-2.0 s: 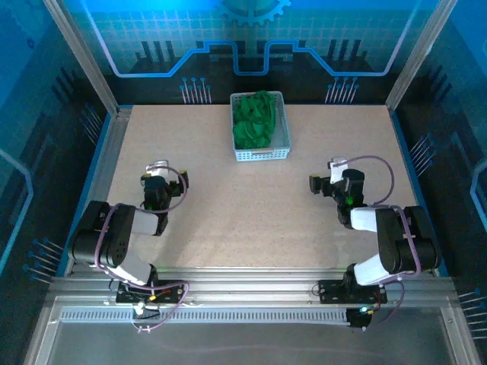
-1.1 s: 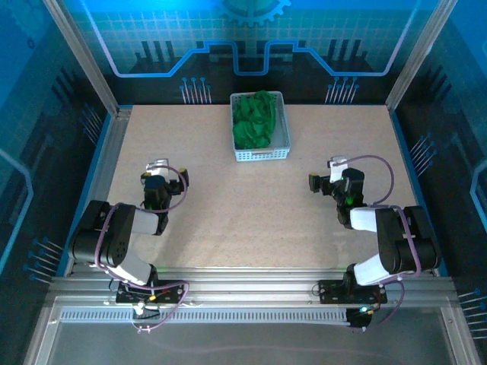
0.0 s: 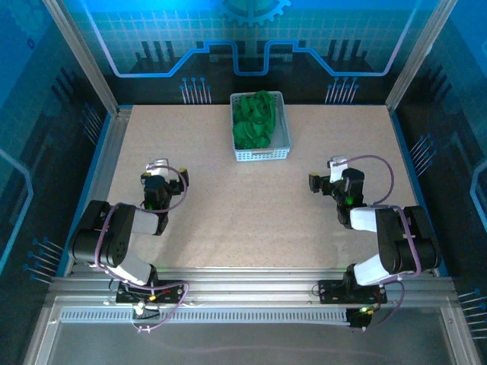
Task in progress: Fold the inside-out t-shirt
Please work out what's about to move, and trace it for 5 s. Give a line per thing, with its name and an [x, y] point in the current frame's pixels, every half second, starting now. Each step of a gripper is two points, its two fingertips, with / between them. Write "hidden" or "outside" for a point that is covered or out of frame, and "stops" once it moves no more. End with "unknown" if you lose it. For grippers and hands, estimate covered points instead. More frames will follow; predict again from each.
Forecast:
green t-shirt: [253, 121] [253, 121] [253, 121] [253, 121] [253, 121] [253, 121] [253, 119] [254, 110] [246, 131] [244, 180] [247, 187]
robot's left gripper: [154, 172]/[180, 170] [150, 158]/[179, 156] [137, 163]/[163, 149] [164, 175]/[188, 165] [173, 179]/[197, 171] [175, 178]/[199, 171] [175, 178]/[199, 171] [175, 179]/[199, 172] [172, 180]/[196, 172] [169, 181]/[194, 173] [175, 185]/[199, 177]
robot's right gripper: [314, 174]/[339, 170] [310, 168]/[337, 161] [325, 147]/[354, 146] [302, 150]/[327, 153] [254, 126]/[278, 127] [243, 126]/[265, 127] [256, 128]/[257, 128] [258, 82]/[260, 82] [255, 118]/[257, 116] [251, 182]/[256, 179] [261, 153]/[285, 146]

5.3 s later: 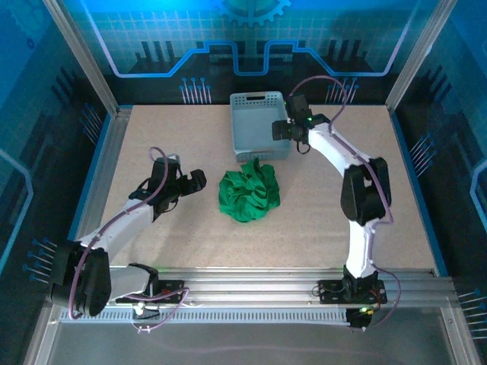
green t-shirt: [249, 192] [249, 192] [249, 192] [249, 192] [249, 192] [249, 192] [249, 192] [249, 192] [249, 192] [251, 176] [254, 158]
light blue plastic basket: [259, 126] [260, 126] [305, 133] [328, 138] [332, 139] [339, 138] [351, 137] [370, 137] [374, 138] stops
robot's left gripper: [176, 185]/[200, 177] [177, 185]/[200, 177] [177, 185]/[200, 178] [177, 185]/[200, 178] [177, 186]/[201, 178] [177, 186]/[201, 178] [177, 186]/[201, 178] [187, 184]/[211, 178] [230, 171]/[254, 173] [245, 165]/[261, 165] [240, 152]/[241, 152]
robot's right gripper: [279, 131]/[302, 130] [288, 133]/[305, 135] [334, 148]/[348, 154] [366, 156]/[377, 167] [343, 127]/[366, 140] [270, 134]/[290, 135] [283, 129]/[303, 131] [307, 123]/[327, 128] [282, 152]/[304, 153] [259, 202]/[276, 196] [279, 174]/[279, 174]

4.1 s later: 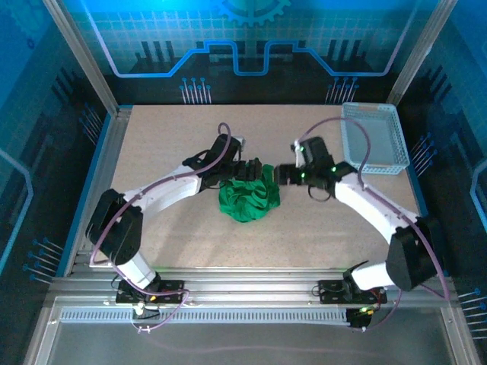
green t-shirt: [249, 192] [252, 173] [254, 154] [254, 164] [250, 204] [250, 205] [251, 205] [254, 206] [257, 206] stops
robot's left gripper: [233, 167]/[257, 169] [248, 165]/[259, 165] [233, 134]/[234, 134] [211, 114]/[213, 114] [220, 163]/[221, 163] [215, 165]/[217, 165] [228, 170]/[229, 170] [214, 188]/[231, 184] [215, 179]/[231, 174] [225, 173]/[226, 173] [221, 176]/[227, 174]
robot's right gripper: [278, 174]/[298, 173] [260, 202]/[271, 198] [287, 152]/[287, 152] [292, 133]/[293, 132] [273, 176]/[291, 170] [257, 197]/[270, 190] [288, 182]/[289, 181] [311, 191]/[312, 191] [311, 190]/[311, 190] [313, 187]/[313, 187] [313, 186]/[314, 186]

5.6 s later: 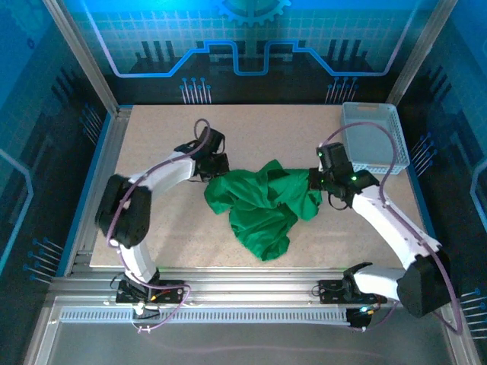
green t-shirt: [262, 205] [257, 148] [258, 186] [252, 153] [252, 174] [253, 191] [253, 194] [253, 197] [255, 190] [258, 181] [259, 178]
robot's left gripper: [222, 170]/[222, 170] [146, 109]/[146, 109] [193, 149]/[193, 149] [157, 125]/[157, 125] [118, 96]/[118, 96] [196, 102]/[196, 102] [191, 118]/[201, 115] [202, 149]/[213, 144] [206, 147]/[217, 142] [205, 134]/[219, 127] [220, 168]/[243, 168]
robot's right gripper: [316, 176]/[317, 176] [360, 114]/[360, 114] [310, 158]/[310, 158] [343, 124]/[343, 124] [370, 98]/[371, 97] [303, 105]/[304, 104] [288, 112]/[305, 110] [276, 155]/[290, 156] [285, 142]/[297, 146] [297, 123]/[309, 128] [302, 156]/[318, 160]

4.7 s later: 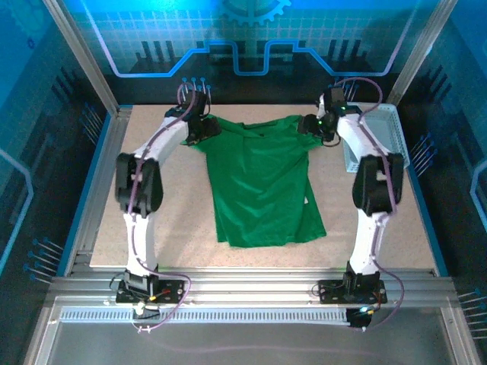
robot's left gripper: [197, 139]/[215, 132] [223, 198]/[245, 203] [234, 228]/[253, 242] [232, 231]/[249, 247] [239, 230]/[246, 237] [247, 226]/[247, 226] [254, 199]/[254, 199] [261, 176]/[261, 176] [261, 170]/[261, 170] [258, 166]/[258, 167] [255, 167]/[255, 167]
robot's right gripper: [300, 131]/[315, 135] [295, 188]/[311, 190] [294, 209]/[307, 212] [299, 194]/[310, 199] [299, 194]/[311, 199] [301, 187]/[314, 191] [277, 212]/[290, 208] [258, 234]/[268, 229] [255, 214]/[265, 209] [261, 210]/[274, 202] [258, 213]/[272, 203]

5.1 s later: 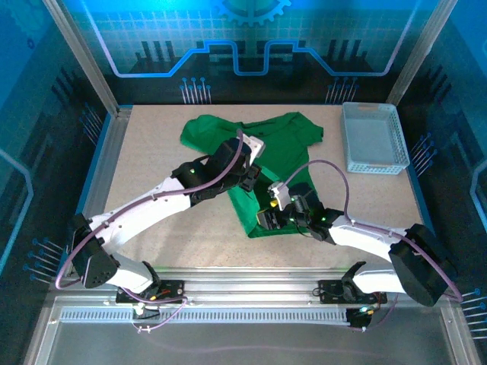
green t-shirt: [263, 170] [262, 170] [262, 170] [262, 167] [263, 164] [262, 161] [260, 158] [259, 159] [260, 159] [263, 158] [267, 159]
robot's left gripper: [254, 167]/[255, 167] [251, 166]/[251, 166] [254, 166]/[254, 166] [261, 157]/[262, 157] [262, 157]/[262, 158] [264, 153]/[264, 153] [273, 149]/[273, 149] [267, 136]/[268, 136] [265, 147]/[265, 147] stops
robot's right gripper: [259, 213]/[272, 204] [259, 219]/[271, 209] [261, 209]/[275, 201] [248, 192]/[266, 185] [240, 185]/[260, 179] [245, 159]/[264, 158] [239, 162]/[262, 162] [242, 158]/[266, 160] [259, 152]/[281, 157] [258, 158]/[280, 162] [262, 151]/[283, 156]

